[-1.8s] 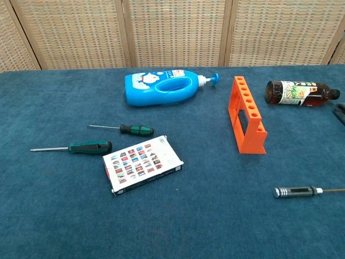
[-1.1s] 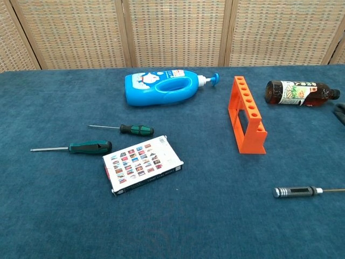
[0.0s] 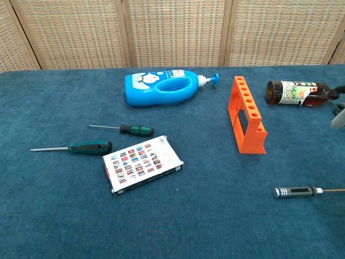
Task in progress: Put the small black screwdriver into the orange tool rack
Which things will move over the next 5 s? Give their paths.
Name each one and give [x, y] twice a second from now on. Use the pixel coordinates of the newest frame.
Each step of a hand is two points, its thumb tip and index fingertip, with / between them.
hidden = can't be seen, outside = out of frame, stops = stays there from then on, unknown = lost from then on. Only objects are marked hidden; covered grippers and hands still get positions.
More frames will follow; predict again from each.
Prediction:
small black screwdriver: [308, 191] [308, 191] [308, 191] [308, 191] [308, 191] [308, 191] [308, 191] [308, 191] [309, 191] [309, 191] [311, 174]
five-fingered robot hand: [344, 163]/[333, 126] [310, 190]/[293, 158] [303, 192]/[289, 164] [298, 190]/[286, 165] [295, 193]/[285, 170] [291, 196]/[282, 173] [287, 197]/[280, 176] [286, 197]/[280, 179] [286, 198]/[282, 183] [285, 199]/[284, 185] [291, 176]/[292, 163]

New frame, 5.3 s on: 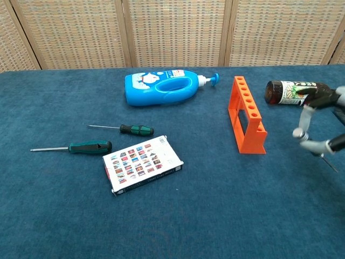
small black screwdriver: [313, 149] [332, 61] [310, 30] [293, 20] [286, 16] [283, 21] [277, 29] [272, 37] [265, 41] [270, 46] [274, 52]
five-fingered robot hand: [301, 144]/[302, 133] [329, 44]/[333, 33] [318, 0]/[321, 0] [298, 0]/[303, 0] [293, 0]/[298, 0] [289, 0]/[294, 0] [285, 0]/[289, 0] [279, 6]/[283, 4] [272, 12]/[277, 10] [275, 20]/[280, 17] [281, 25]/[286, 22]

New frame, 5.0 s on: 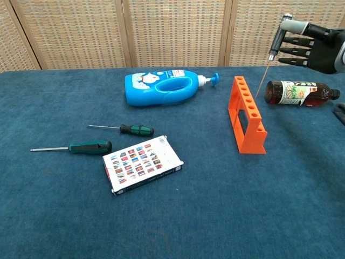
small black screwdriver: [274, 52] [271, 56] [270, 58] [269, 49] [267, 41] [263, 44] [265, 52] [265, 58] [266, 63] [266, 67] [267, 67]
five-fingered robot hand: [281, 25]/[286, 22] [277, 30]/[282, 28] [277, 32]/[282, 29] [275, 22]/[280, 19] [273, 12]/[278, 10] [268, 17]/[274, 14] [271, 26]/[277, 23] [273, 33]/[278, 30] [276, 39]/[281, 36] [280, 46]/[285, 42] [279, 44]/[285, 40]

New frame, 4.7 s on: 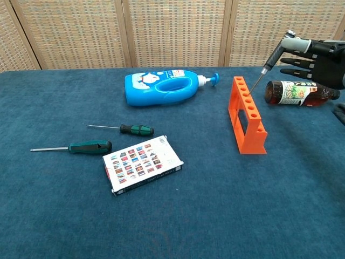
small black screwdriver: [268, 66] [266, 68] [258, 72] [252, 74] [247, 72] [248, 73] [250, 75] [250, 81] [249, 87] [249, 90] [248, 92]
five-fingered robot hand: [282, 43]/[287, 39] [277, 44]/[284, 40] [268, 49]/[276, 44] [260, 51]/[268, 46] [254, 49]/[261, 43] [253, 50]/[260, 43] [253, 52]/[259, 44] [252, 59]/[258, 50] [253, 66]/[259, 57] [252, 69]/[258, 61] [251, 71]/[258, 63]

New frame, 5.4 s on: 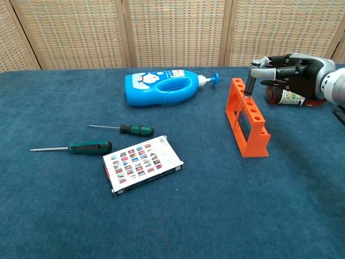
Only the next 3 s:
five-fingered robot hand: [251, 73]/[257, 65] [252, 75]/[259, 67] [251, 77]/[257, 68] [248, 78]/[250, 66] [249, 79]/[244, 62] [283, 80]/[278, 53] outside

